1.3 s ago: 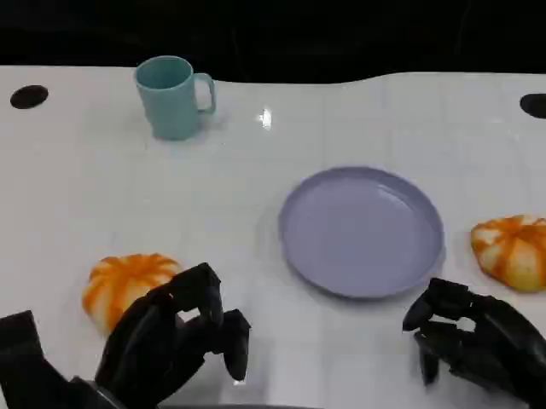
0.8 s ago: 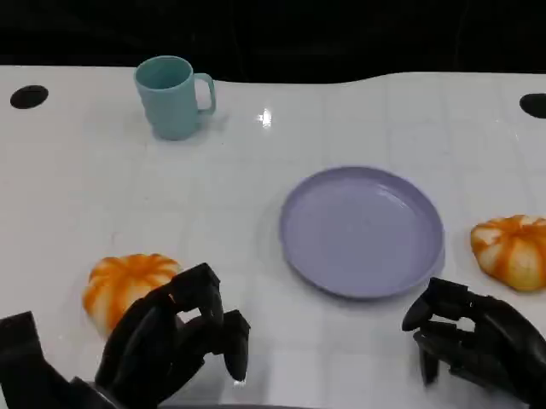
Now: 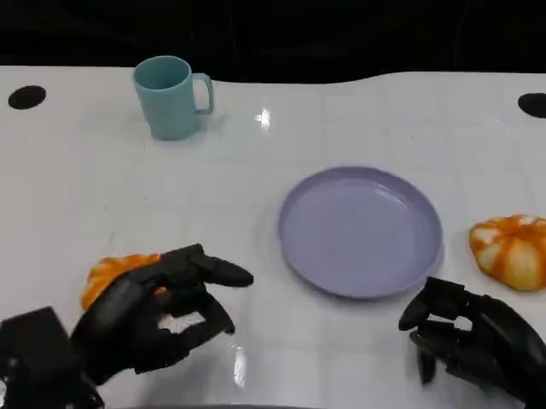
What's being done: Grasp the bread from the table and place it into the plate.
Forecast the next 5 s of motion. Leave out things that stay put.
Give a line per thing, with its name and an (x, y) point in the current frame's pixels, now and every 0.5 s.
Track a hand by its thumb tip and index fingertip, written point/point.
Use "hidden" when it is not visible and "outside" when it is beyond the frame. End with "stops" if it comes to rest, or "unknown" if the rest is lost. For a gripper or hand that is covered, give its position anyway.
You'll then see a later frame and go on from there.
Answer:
orange striped bread bun: (133, 296) (133, 296) (133, 296) (132, 293) (136, 289) (140, 283) (158, 264) (212, 227) (271, 202) (317, 195) (350, 192)
left robot hand: (232, 331)/(253, 279) (208, 325)/(224, 239) (154, 345)/(183, 245) (138, 336)/(162, 256) (140, 323)/(165, 259) (144, 310)/(168, 261) (163, 289)/(182, 245) (215, 254)/(232, 207) (272, 235)/(287, 186) (314, 228)/(333, 181) (340, 224)/(365, 178)
right robot hand: (426, 383)/(400, 328) (426, 383)/(400, 328) (425, 384)/(399, 330) (426, 385)/(401, 330) (425, 386)/(400, 331) (425, 386)/(399, 331) (427, 386)/(402, 331) (430, 386)/(408, 331) stops

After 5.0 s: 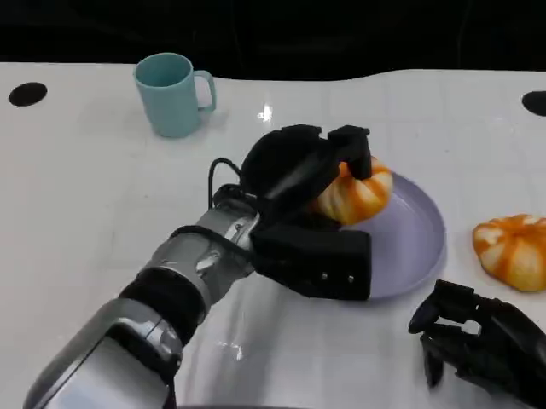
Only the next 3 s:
orange striped bread bun: (350, 192) (342, 210) (336, 225) stops
left robot hand: (340, 224)/(365, 178) (341, 228)/(369, 171) (344, 232)/(374, 163) (328, 240)/(363, 157) (343, 234)/(360, 182) (303, 291)/(305, 248) (270, 347)/(253, 301)

